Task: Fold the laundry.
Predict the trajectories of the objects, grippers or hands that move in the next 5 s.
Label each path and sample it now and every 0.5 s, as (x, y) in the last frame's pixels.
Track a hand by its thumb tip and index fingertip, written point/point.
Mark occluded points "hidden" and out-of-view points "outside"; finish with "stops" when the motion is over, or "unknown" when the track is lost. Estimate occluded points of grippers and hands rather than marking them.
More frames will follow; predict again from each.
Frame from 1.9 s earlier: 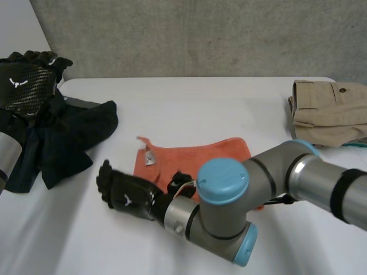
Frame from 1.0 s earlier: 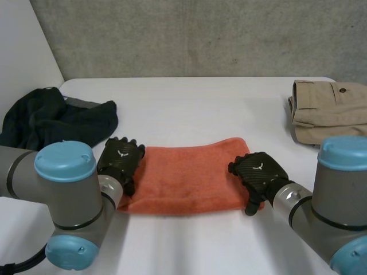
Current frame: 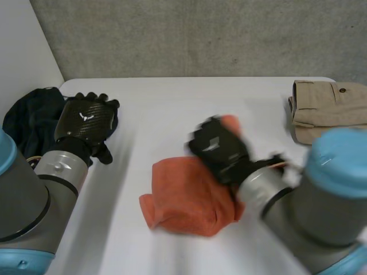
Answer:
orange towel: (198, 184) (187, 197) (185, 198) (183, 199) (182, 199) (182, 199) (179, 186) (176, 173) (174, 161) (222, 106) (304, 21)
left robot hand: (108, 161)/(117, 104) (131, 141)/(136, 77) (167, 221)/(175, 166) (160, 209)/(174, 155) (170, 191)/(199, 133) (181, 174)/(224, 111) (181, 173)/(222, 106) (176, 168)/(220, 106) (172, 165)/(214, 104) (168, 161)/(208, 99) (163, 156)/(203, 91)
right robot hand: (215, 175)/(190, 147) (216, 166)/(198, 107) (224, 196)/(208, 147) (217, 207)/(202, 158) (208, 223)/(186, 171) (199, 239)/(170, 184) (195, 220)/(173, 165) (192, 200)/(175, 154) (188, 180)/(171, 147) (237, 119)/(222, 91) (320, 30)/(310, 3)

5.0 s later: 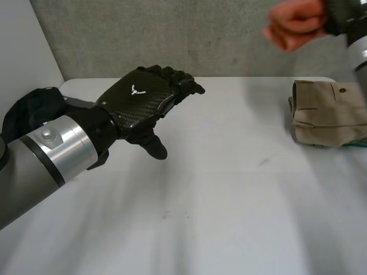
orange towel: (304, 21) (346, 98) stops
dark navy shorts: (55, 135) (55, 135) (55, 135) (55, 135) (55, 135) (101, 144) (186, 175) (198, 198) (203, 200) (181, 182) (172, 159)
left robot hand: (163, 156)/(203, 91) (165, 159)/(204, 95) (166, 151)/(206, 82) (167, 143)/(207, 69) (94, 146)/(119, 100) (93, 146)/(108, 117) (170, 148)/(194, 107) (126, 193)/(155, 139) (126, 208)/(151, 159) (113, 140)/(129, 102) (188, 112)/(213, 71)
right robot hand: (320, 30)/(310, 3) (366, 106)/(361, 87) outside outside outside (262, 176)/(244, 125) (289, 156)/(280, 104) (268, 181)/(248, 127) (263, 178)/(238, 128) (264, 173)/(244, 120) (285, 165)/(273, 110)

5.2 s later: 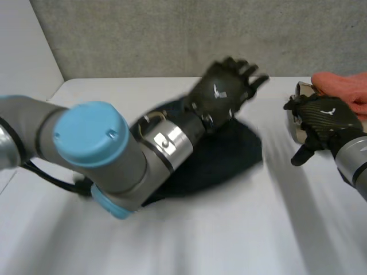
dark navy shorts: (175, 154) (180, 183) (179, 179) (165, 149) (150, 118) (151, 123) (164, 162) (171, 179) (171, 172) (170, 165) (169, 162)
left robot hand: (234, 123)/(266, 78) (124, 196)/(146, 145) (116, 224)/(134, 180) outside outside outside (122, 179)/(140, 133) (128, 228)/(148, 184) (126, 256)/(144, 213) (113, 227)/(127, 186) (101, 205)/(111, 165)
right robot hand: (295, 162)/(285, 107) (272, 198)/(244, 150) (254, 205)/(231, 177) outside outside outside (276, 172)/(256, 139) (270, 192)/(248, 154) (252, 200)/(230, 166) (242, 187)/(224, 162) (245, 180)/(230, 156)

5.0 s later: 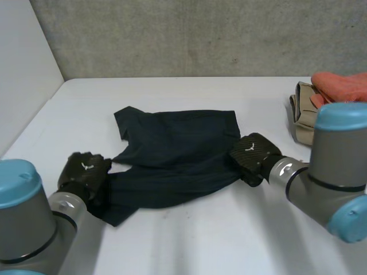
dark navy shorts: (169, 162) (200, 195) (197, 179) (198, 184) (198, 107) (198, 30) (192, 98) (185, 202) (181, 203) (182, 202) (178, 195)
left robot hand: (100, 203)/(110, 164) (101, 250)/(127, 205) (129, 169)/(143, 142) (123, 176)/(140, 146) outside outside outside (95, 266)/(115, 229) (151, 166)/(170, 130) (161, 153)/(173, 130) (127, 160)/(136, 136)
right robot hand: (245, 180)/(231, 156) (291, 237)/(266, 210) (271, 182)/(253, 161) (285, 218)/(257, 177) outside outside outside (274, 243)/(252, 217) (269, 238)/(249, 211) (272, 236)/(253, 209) (272, 228)/(254, 202)

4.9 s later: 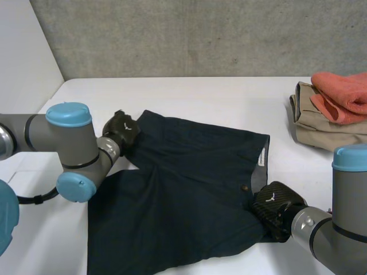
dark navy shorts: (178, 196) (178, 192) (180, 194) (181, 196) (181, 198) (195, 192) (204, 183) (206, 168) (206, 159) (216, 157) (227, 159)
left robot hand: (131, 150)/(139, 131) (114, 193)/(125, 153) (102, 263)/(121, 218) (118, 274)/(133, 240) (115, 274)/(131, 241) (126, 214)/(141, 183) (136, 169)/(151, 135) (144, 158)/(158, 107) (144, 162)/(157, 103) (137, 158)/(151, 103) (126, 150)/(135, 88)
right robot hand: (273, 235)/(253, 209) (270, 206)/(255, 181) (266, 190)/(260, 166) (282, 216)/(256, 166) (270, 250)/(247, 216) (277, 226)/(254, 195) (279, 208)/(257, 176) (270, 207)/(254, 168) (264, 210)/(255, 166) (280, 180)/(267, 153) (237, 148)/(217, 114)

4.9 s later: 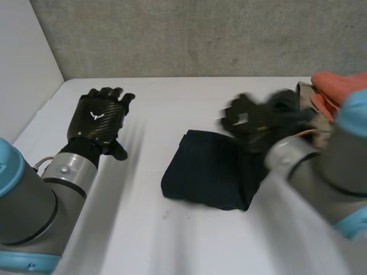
orange towel: (345, 97) (345, 97) (345, 97) (345, 97) (345, 97) (345, 97) (345, 97) (345, 97) hidden (344, 99) (345, 105)
dark navy shorts: (231, 158) (207, 166) (206, 167) (205, 167) (203, 166) (202, 163) (206, 159) (207, 154) (241, 82) (320, 56) (343, 75)
left robot hand: (124, 157)/(132, 96) (139, 111)/(149, 49) (187, 181)/(205, 139) (181, 166)/(198, 118) (178, 156)/(221, 84) (174, 164)/(217, 94) (173, 167)/(217, 98) (172, 168)/(217, 100) (161, 154)/(203, 79) (162, 153)/(204, 76) (169, 157)/(214, 79)
right robot hand: (244, 150)/(222, 121) (201, 136)/(189, 78) (235, 174)/(226, 132) (244, 160)/(229, 120) (218, 211)/(199, 160) (218, 193)/(203, 139) (220, 182)/(210, 143) (222, 173)/(211, 137) (258, 80)/(246, 42) outside outside

